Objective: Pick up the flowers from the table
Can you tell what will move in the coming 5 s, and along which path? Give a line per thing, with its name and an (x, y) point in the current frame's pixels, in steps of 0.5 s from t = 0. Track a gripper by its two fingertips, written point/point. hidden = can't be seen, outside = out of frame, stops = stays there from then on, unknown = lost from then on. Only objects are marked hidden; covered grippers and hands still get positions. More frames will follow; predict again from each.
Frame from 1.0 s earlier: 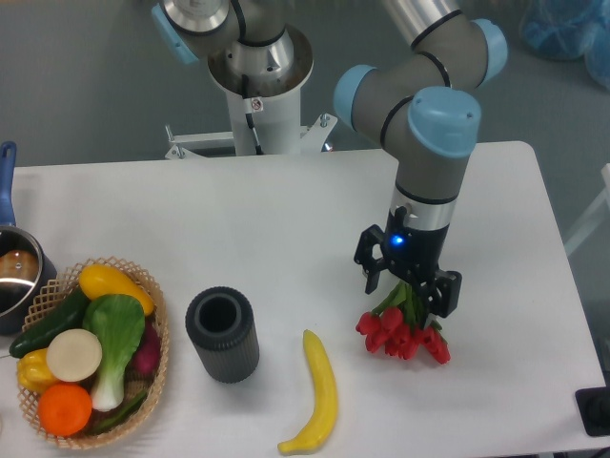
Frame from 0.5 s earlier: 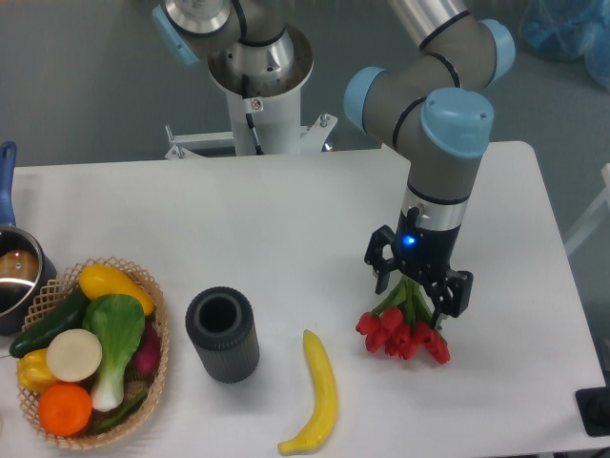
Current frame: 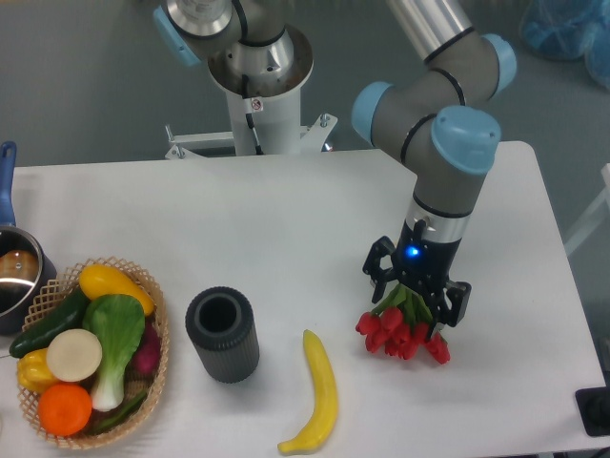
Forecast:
gripper: (429, 332)/(380, 300) (438, 330)/(388, 301) (465, 295)/(412, 278) (465, 278)/(414, 262) (450, 278)/(403, 262) (445, 284)/(398, 267) (432, 291)/(387, 273) (425, 291)/(381, 272) (422, 295)/(378, 277) (424, 298)/(380, 280) (422, 300)/(378, 282)

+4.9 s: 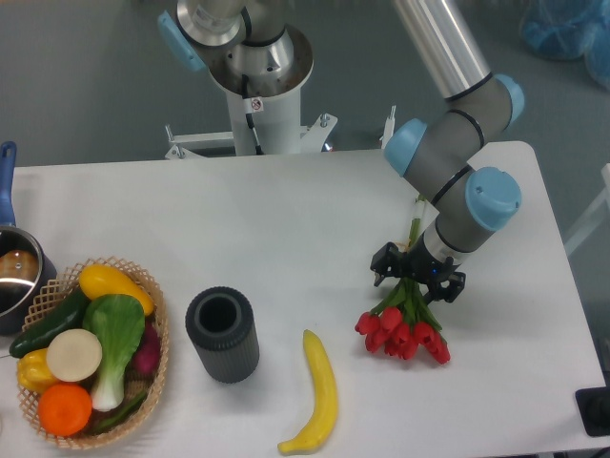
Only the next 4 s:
bouquet of red tulips: (406, 305) (406, 306) (402, 306) (398, 306) (393, 304) (394, 295) (388, 287) (368, 264) (355, 248)
gripper: (422, 300)/(378, 282) (423, 302)/(379, 284) (413, 302)/(382, 289) (411, 302)/(383, 290) (403, 299)/(382, 290) (403, 291)/(382, 282) (399, 287)/(375, 276) (377, 277)/(349, 261) (350, 264)/(322, 243)

